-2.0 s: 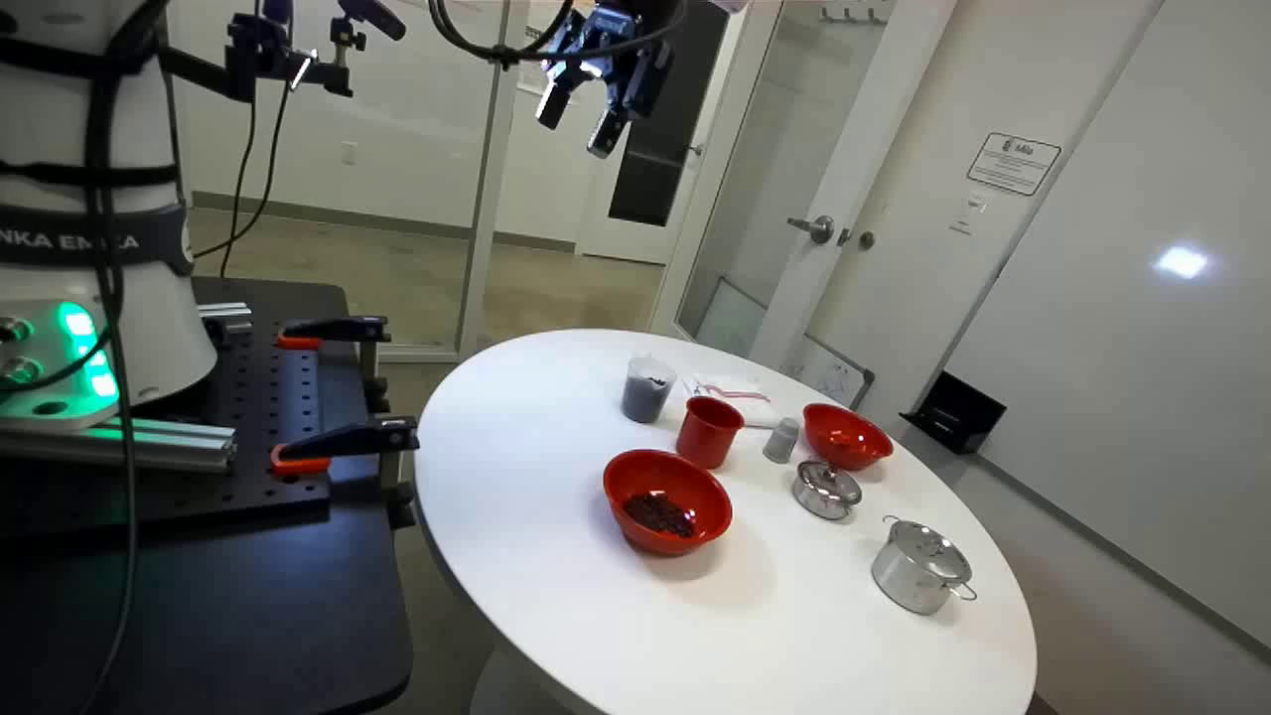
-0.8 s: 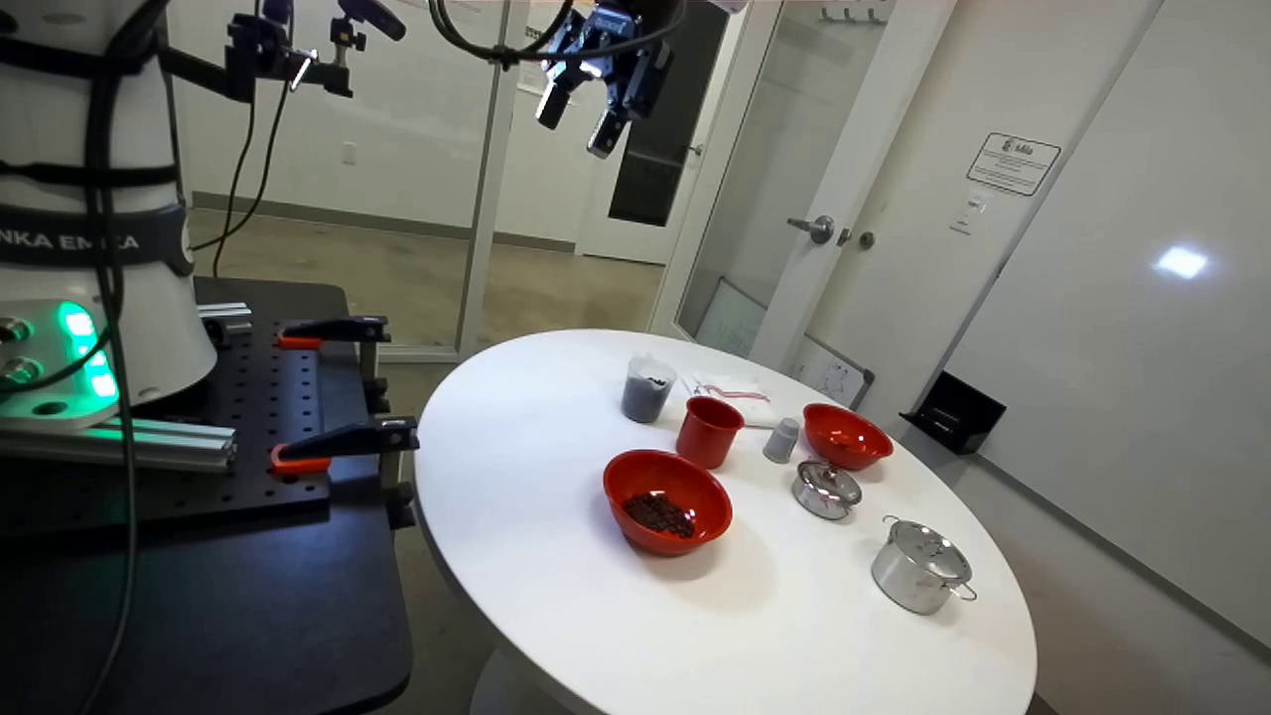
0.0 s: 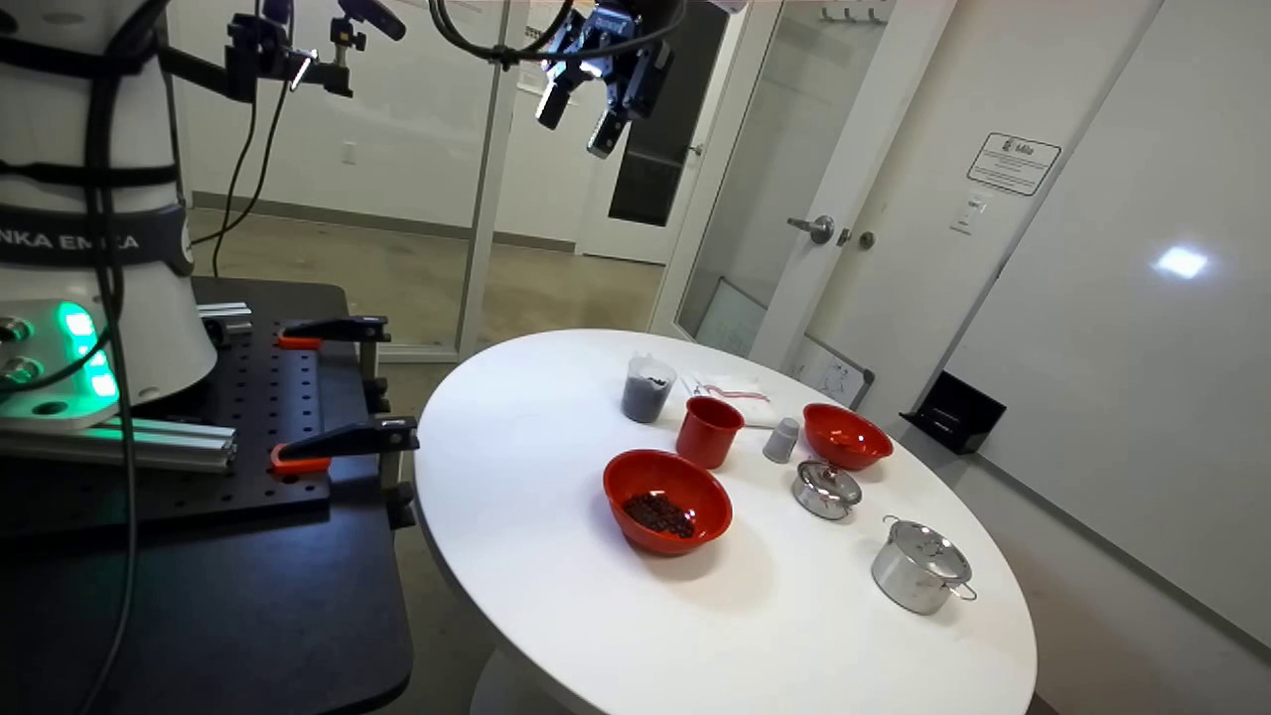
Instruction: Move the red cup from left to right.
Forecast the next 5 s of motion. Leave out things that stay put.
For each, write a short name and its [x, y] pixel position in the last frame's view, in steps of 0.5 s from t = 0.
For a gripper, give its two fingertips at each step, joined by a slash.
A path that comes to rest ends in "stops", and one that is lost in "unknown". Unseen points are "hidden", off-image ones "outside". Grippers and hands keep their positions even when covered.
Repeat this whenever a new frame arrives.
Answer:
gripper: [599, 157]/[551, 131] [599, 157]/[551, 131] [599, 157]/[551, 131] [599, 157]/[551, 131] [658, 142]/[606, 121] [677, 141]/[624, 121] [742, 168]/[687, 151] [771, 237]/[719, 216] [768, 326]/[719, 300] [770, 342]/[722, 314] [764, 371]/[721, 345]

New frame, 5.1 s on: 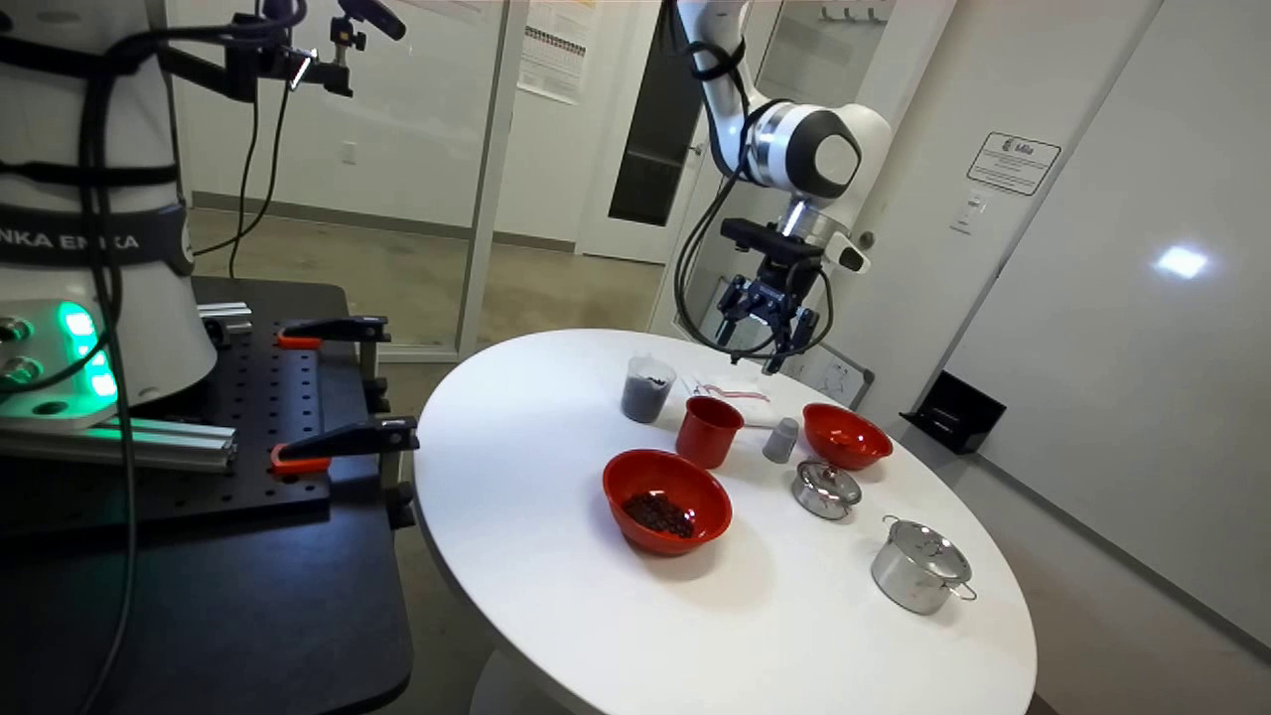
red cup: [709, 431] [709, 431] [709, 431] [708, 431] [704, 429] [705, 419] [733, 397] [774, 373] [783, 403] [788, 447] [800, 487]
gripper: [766, 374]/[723, 348] [787, 406]/[744, 378] [784, 431]/[742, 399] [755, 432]/[715, 399] [729, 436]/[697, 410] [718, 436]/[709, 428] [753, 405]/[750, 402] [794, 374]/[790, 370] [802, 410]/[799, 406] [800, 484]/[800, 478] [794, 503]/[795, 498]

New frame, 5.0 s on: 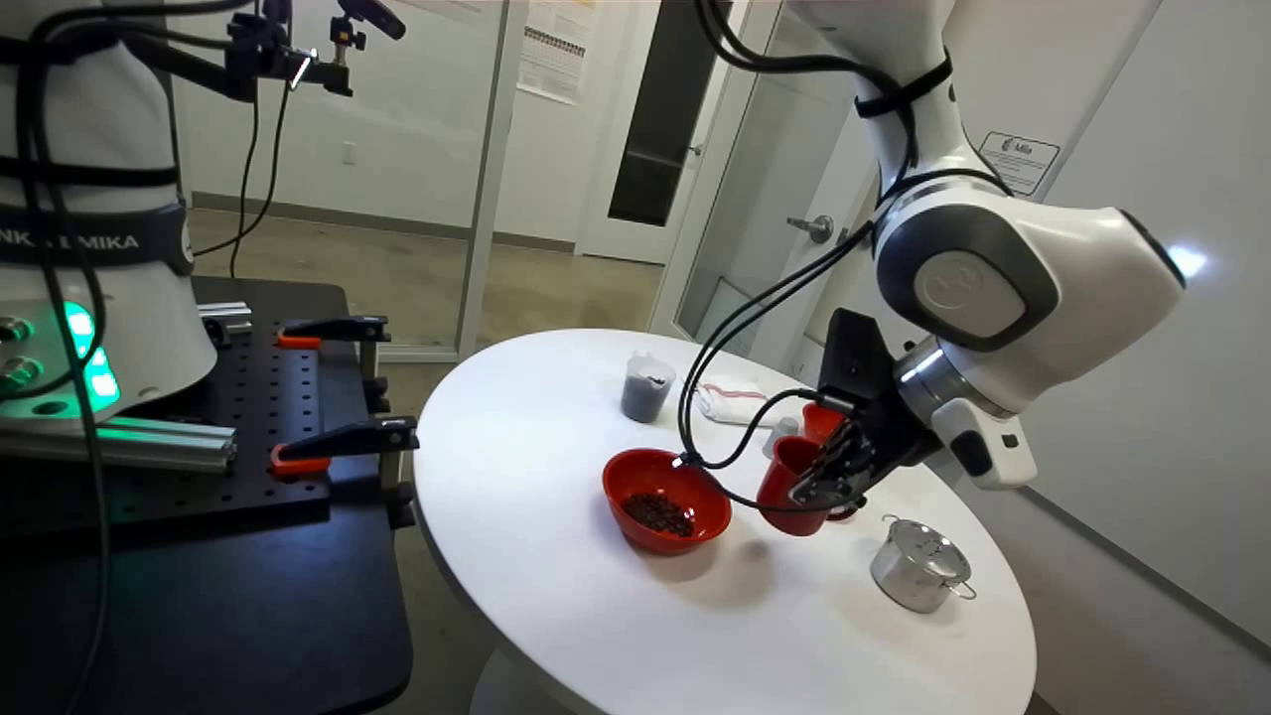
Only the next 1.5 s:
red cup: [800, 487] [767, 529] stops
gripper: [794, 503]/[795, 498] [756, 540]/[758, 535] [754, 547]/[758, 540] [772, 534]/[789, 501]

